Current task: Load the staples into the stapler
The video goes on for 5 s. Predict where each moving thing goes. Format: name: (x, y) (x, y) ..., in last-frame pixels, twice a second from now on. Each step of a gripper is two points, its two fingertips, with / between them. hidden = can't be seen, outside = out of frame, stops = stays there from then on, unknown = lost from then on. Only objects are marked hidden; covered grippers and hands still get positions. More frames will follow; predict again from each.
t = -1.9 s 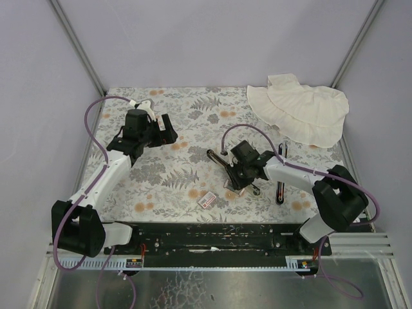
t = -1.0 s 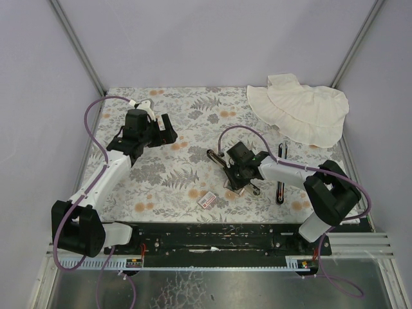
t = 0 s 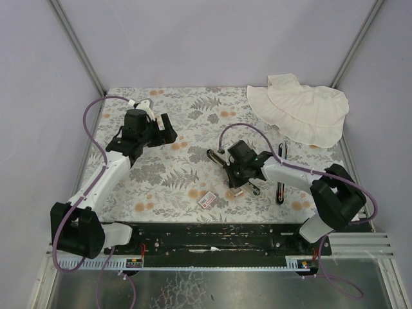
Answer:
silver staple strip: hidden hidden hidden (219, 173) (219, 174) (219, 175) (213, 171) (218, 183) (223, 191) stops
robot's left gripper: (156, 137)/(176, 134) (166, 138)/(184, 136) (203, 151)/(209, 156) (219, 164)/(221, 169) (220, 165)/(220, 167) (220, 166)/(221, 167) (213, 165)/(214, 165) (216, 180)/(218, 180) (223, 190)/(225, 190) (216, 192)/(231, 191) (174, 149)/(194, 144)
robot's right gripper: (231, 186)/(231, 186) (228, 179)/(228, 179) (217, 170)/(217, 170) (218, 171)/(218, 171) (219, 173)/(219, 173) (219, 175)/(219, 174) (224, 173)/(228, 170) (236, 177)/(244, 175) (242, 181)/(251, 178) (243, 183)/(252, 181) (233, 188)/(243, 188)

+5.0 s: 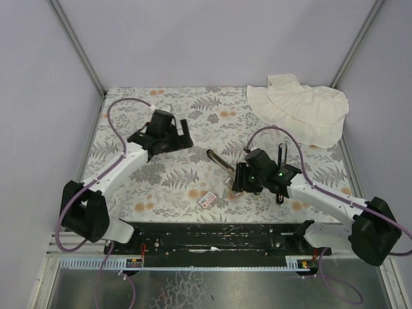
opened black and metal stapler: (234, 172) (234, 172) (234, 172) (234, 172) (234, 172) (234, 172) (238, 171) (245, 167) stops
silver staple strip: (225, 194) (225, 194) (225, 194) (225, 194) (228, 184) (249, 178) (251, 184) (251, 186) stops
robot's left gripper: (172, 148)/(193, 144) (151, 144)/(171, 139) (153, 145)/(173, 140) (153, 145)/(173, 140) (162, 149)/(180, 145) (208, 161)/(222, 156) (225, 156)/(239, 151) (226, 143)/(242, 141) (166, 133)/(185, 129) (161, 135)/(181, 132) (160, 135)/(180, 132)
robot's right gripper: (233, 188)/(243, 188) (221, 188)/(230, 188) (222, 193)/(229, 193) (222, 192)/(225, 192) (227, 174)/(230, 174) (246, 173)/(248, 172) (248, 180)/(251, 180) (250, 181)/(252, 181) (250, 184)/(252, 183) stops

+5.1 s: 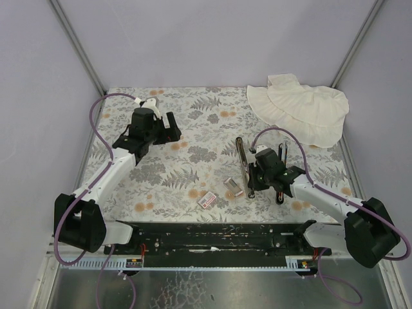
silver staple strip: (232, 185) (232, 185) (232, 185) (232, 185) (232, 185) (232, 185) hidden hidden (226, 176) (216, 167) (215, 167)
robot's left gripper: (160, 135)/(180, 132) (160, 134)/(180, 132) (159, 134)/(179, 132) (159, 134)/(179, 131) (155, 133)/(176, 130) (154, 133)/(175, 130) (154, 133)/(175, 130) (154, 133)/(175, 130) (152, 133)/(173, 130) (185, 143)/(197, 144) (210, 156)/(216, 160)
robot's right gripper: (249, 185)/(251, 185) (250, 185)/(252, 185) (250, 186)/(252, 185) (248, 187)/(254, 186) (237, 179)/(243, 177) (232, 184)/(235, 183) (231, 185)/(233, 183) (232, 184)/(232, 184) (226, 172)/(226, 172) (216, 167)/(216, 167) (215, 164)/(215, 164)

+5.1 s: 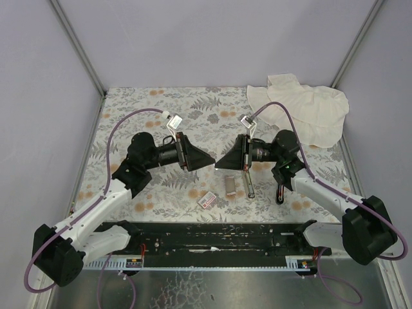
silver staple strip: (215, 167) (216, 167) (215, 167) (215, 166) (211, 167) (208, 175) stops
robot's left gripper: (212, 156)/(216, 160) (217, 159)/(218, 160) (217, 159)/(218, 160) (216, 159)/(217, 160) (212, 159)/(214, 159) (208, 169)/(210, 169) (206, 174)/(209, 173) (197, 170)/(212, 168) (155, 137)/(175, 130) (151, 135)/(173, 130) (150, 134)/(172, 129)
robot's right gripper: (215, 165)/(215, 165) (216, 166)/(216, 166) (216, 166)/(216, 166) (217, 168)/(216, 166) (229, 165)/(232, 161) (234, 169)/(239, 165) (234, 170)/(240, 165) (231, 173)/(238, 170) (217, 178)/(226, 178) (208, 172)/(218, 172) (207, 174)/(213, 173)

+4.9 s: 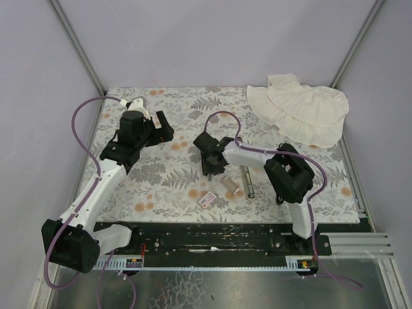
silver staple strip: (210, 177) (210, 177) (210, 178) (222, 178) (236, 178) (248, 178) stops
robot's right gripper: (207, 174)/(214, 173) (209, 174)/(213, 174) (209, 175)/(212, 174) (231, 158)/(234, 158) (248, 173)/(250, 173) (246, 171)/(249, 170) (247, 172)/(250, 171) (248, 174)/(250, 173) (247, 172)/(249, 172) (247, 173)/(249, 172) (248, 176)/(251, 175)

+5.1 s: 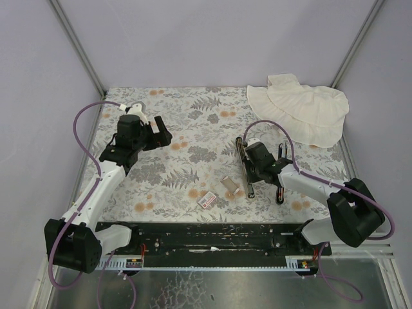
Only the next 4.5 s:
opened black and metal stapler: (245, 167) (245, 167) (245, 167) (245, 167) (245, 167) (245, 167) (240, 165) (226, 164) (217, 170) (219, 168)
silver staple strip: (250, 188) (250, 188) (250, 188) (250, 188) (250, 188) (251, 188) (251, 184) (243, 179) (238, 182) (239, 178)
silver staple strip: (248, 180) (248, 180) (248, 180) (248, 180) (248, 180) (249, 180) (247, 177) (237, 174) (231, 178) (232, 175)
robot's left gripper: (150, 139)/(171, 135) (150, 139)/(171, 135) (150, 139)/(171, 135) (150, 139)/(171, 135) (149, 139)/(170, 135) (148, 139)/(170, 135) (151, 141)/(172, 136) (172, 150)/(187, 141) (184, 153)/(193, 145) (192, 151)/(195, 148)
robot's right gripper: (248, 176)/(251, 176) (247, 173)/(249, 173) (247, 176)/(250, 175) (248, 177)/(250, 176) (242, 170)/(253, 167) (238, 157)/(249, 154) (233, 154)/(237, 152) (209, 159)/(212, 156) (202, 165)/(204, 161) (203, 165)/(206, 160)

